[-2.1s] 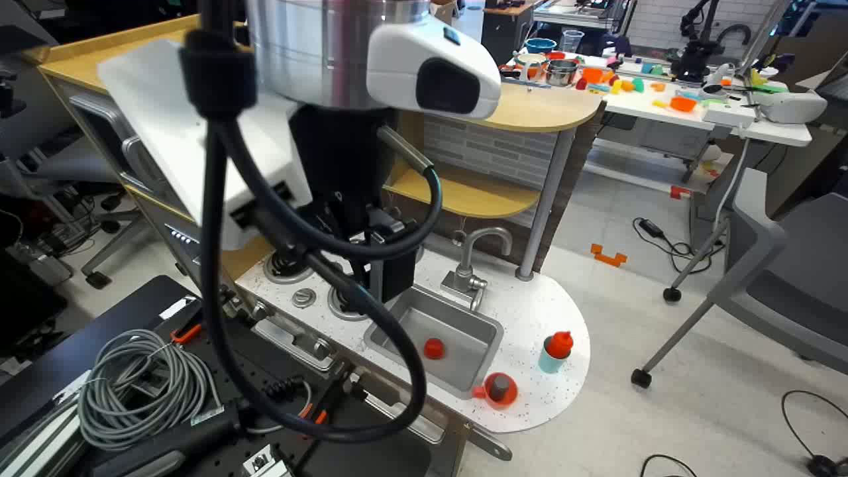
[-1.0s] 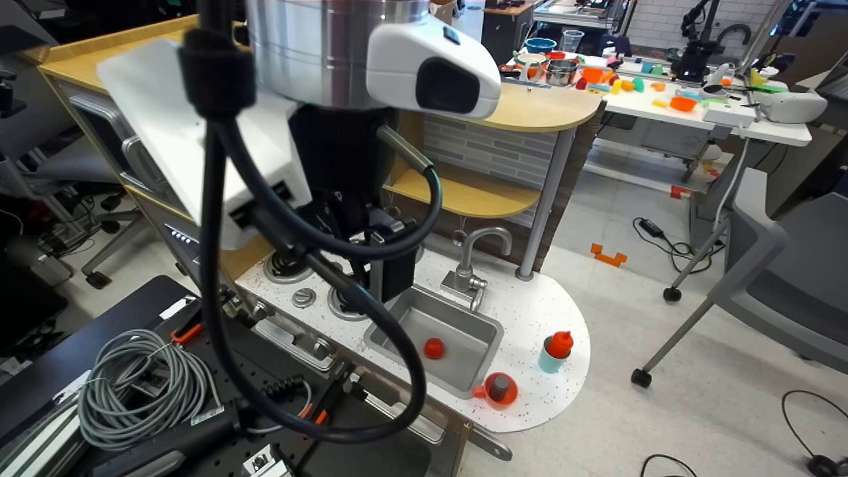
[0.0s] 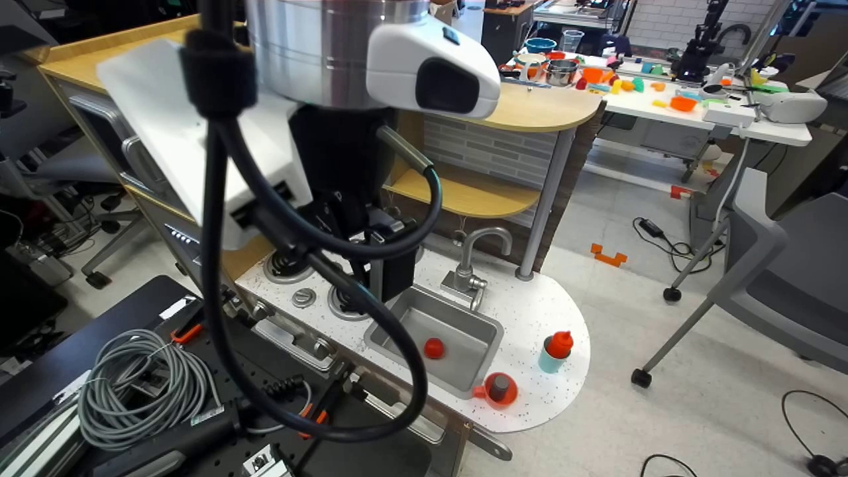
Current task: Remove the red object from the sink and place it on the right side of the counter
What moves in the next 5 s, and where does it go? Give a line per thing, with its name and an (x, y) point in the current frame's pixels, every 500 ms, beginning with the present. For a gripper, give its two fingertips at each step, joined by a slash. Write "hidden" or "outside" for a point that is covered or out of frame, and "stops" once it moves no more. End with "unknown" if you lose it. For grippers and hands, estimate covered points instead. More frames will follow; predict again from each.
gripper: (369, 307)/(313, 248) (398, 298)/(338, 249) (431, 322)/(375, 287) (455, 342)/(404, 315) (461, 368)/(413, 348) (463, 377)/(418, 362) (468, 371)/(426, 358) (466, 348)/(427, 337) (458, 354)/(420, 341) (452, 354)/(422, 344) (462, 350)/(444, 343)

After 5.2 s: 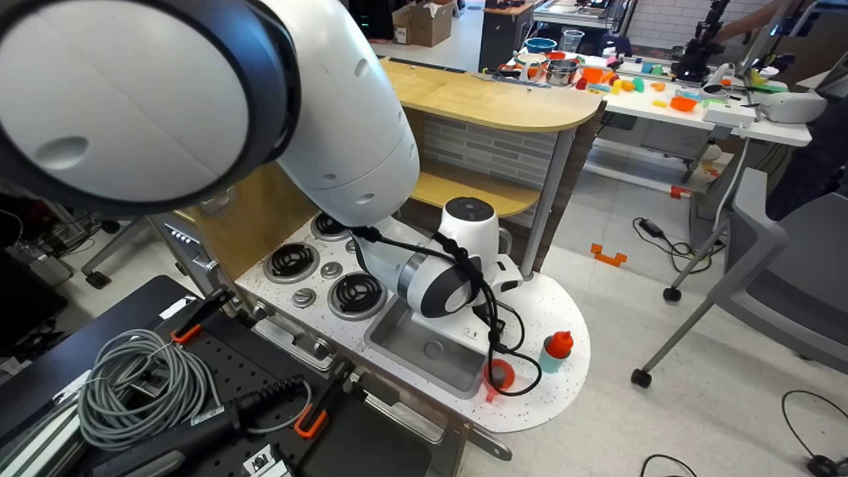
gripper: (477, 344)/(458, 336) (493, 336)/(473, 326) (505, 347)/(484, 335) (524, 360)/(502, 346) (530, 354)/(509, 340) (530, 336)/(509, 325) (523, 331)/(503, 320) (526, 347)/(507, 335) (532, 349)/(507, 334) (539, 343)/(500, 322) (538, 317)/(496, 297)

